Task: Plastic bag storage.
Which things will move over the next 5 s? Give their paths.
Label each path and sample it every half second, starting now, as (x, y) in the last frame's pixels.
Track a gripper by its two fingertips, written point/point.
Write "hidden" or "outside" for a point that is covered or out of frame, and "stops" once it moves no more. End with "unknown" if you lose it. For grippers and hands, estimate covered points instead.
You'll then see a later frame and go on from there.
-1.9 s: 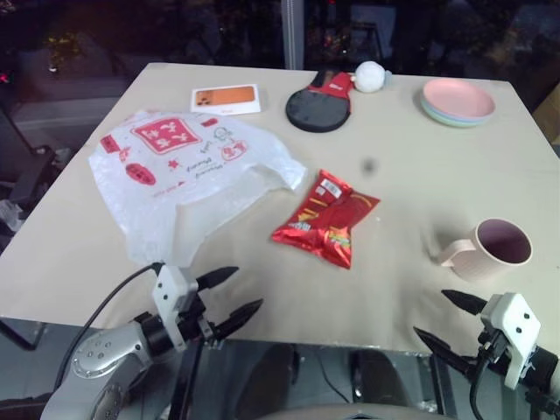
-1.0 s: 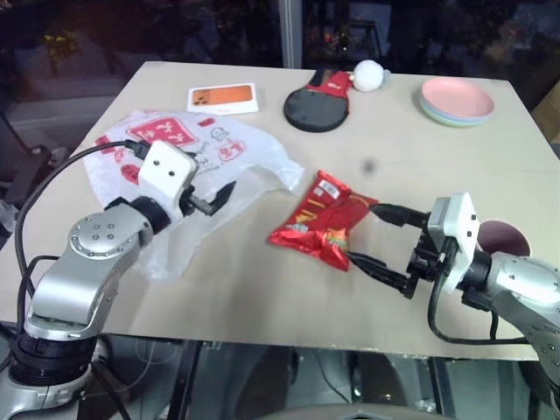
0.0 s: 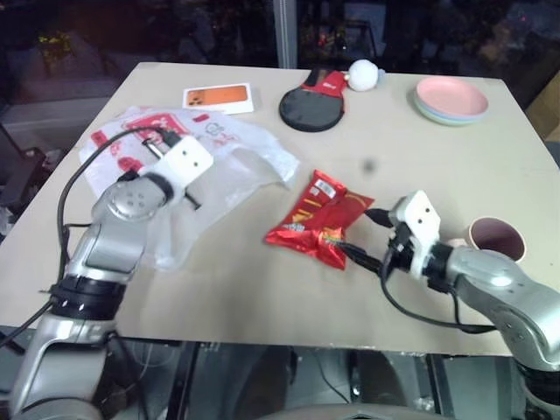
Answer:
white plastic bag with red print: (181, 177) (192, 174) (203, 171) (237, 174) (254, 177) (262, 180) (272, 181) (281, 180) stops
red snack packet: (318, 219) (308, 219) (297, 219) (276, 202) (283, 191) (284, 183) (271, 176) (260, 171) stops
pink mug: (484, 248) (479, 244) (474, 240) (473, 239) (473, 239) (474, 240) (479, 243) (479, 244) (478, 243) (479, 244) (482, 240)
left gripper: (187, 144)/(200, 157) (204, 139)/(213, 148) (221, 134)/(227, 138) (254, 137)/(259, 141) (268, 145)/(273, 149) (274, 146)/(279, 151) (275, 138)/(279, 142) (281, 134)/(285, 137) (292, 137)/(297, 142) stops
right gripper: (329, 240)/(363, 212) (319, 235)/(340, 218) (308, 229)/(316, 224) (296, 212)/(302, 207) (297, 202)/(303, 198) (302, 201)/(312, 193) (320, 208)/(343, 188) (359, 221)/(395, 192) (466, 255)/(521, 231) (447, 284)/(494, 272) (460, 259)/(507, 252)

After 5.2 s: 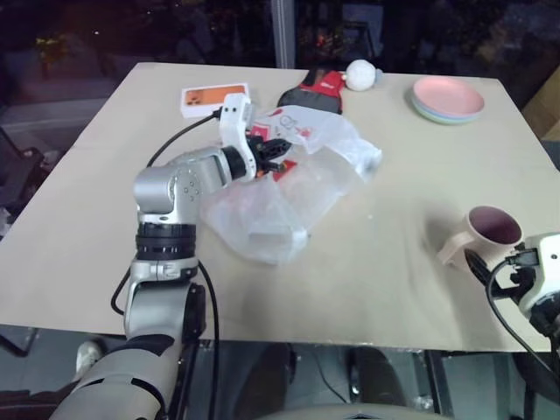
white plastic bag with red print: (284, 181) (284, 181) (281, 182) (281, 182) (279, 181) (276, 181) (272, 183) (265, 187) (256, 182) stops
red snack packet: (261, 171) (260, 171) (257, 171) (257, 172) (257, 171) (255, 171) (251, 172) (248, 177) hidden hidden hidden
pink mug: (483, 238) (471, 227) (464, 222) (464, 220) (465, 218) (429, 202) (307, 187) (280, 172) (274, 167) (278, 176) (275, 176)
left gripper: (288, 141)/(292, 144) (286, 142)/(290, 145) (282, 142)/(287, 146) (284, 145)/(289, 148) (281, 145)/(286, 149) (281, 140)/(285, 144) (287, 126)/(292, 130) (287, 145)/(293, 150) (278, 139)/(283, 143) (275, 136)/(280, 139) (273, 137)/(278, 141)
right gripper: (465, 249)/(513, 243) (446, 241)/(494, 236) (431, 269)/(472, 258) (405, 244)/(438, 235) (409, 229)/(435, 224) (391, 215)/(404, 212) (281, 216)/(290, 210) (260, 187)/(268, 179) (260, 178)/(276, 157) (283, 180)/(307, 149) (324, 167)/(355, 148)

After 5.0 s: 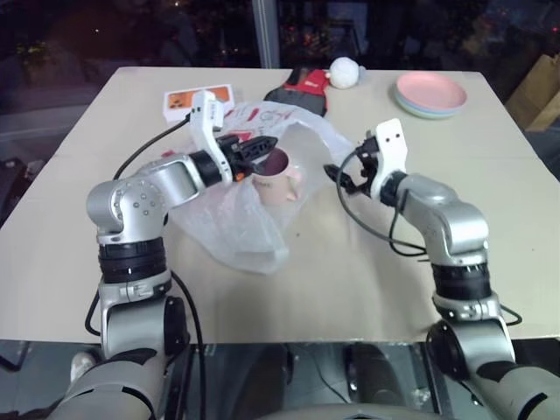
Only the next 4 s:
white plastic bag with red print: (253, 181) (251, 181) (249, 180) (249, 178) (249, 176) (258, 135) (280, 90) (334, 89) (341, 149)
red snack packet: hidden hidden hidden hidden (241, 171) (264, 157) (298, 140) (342, 134) (343, 161)
left gripper: (273, 137)/(278, 141) (270, 141)/(275, 144) (277, 171)/(289, 181) (283, 204)/(301, 220) (290, 237)/(314, 260) (211, 119)/(229, 130) (146, 0)/(155, 3) (219, 19)/(226, 20) (270, 94)/(277, 102)
right gripper: (324, 167)/(355, 148) (340, 157)/(349, 149) (339, 156)/(347, 150) (338, 157)/(346, 150) (338, 157)/(345, 151) (367, 83)/(373, 77) (409, 7)/(415, 3) (457, 28)/(463, 27) (429, 141)/(435, 136)

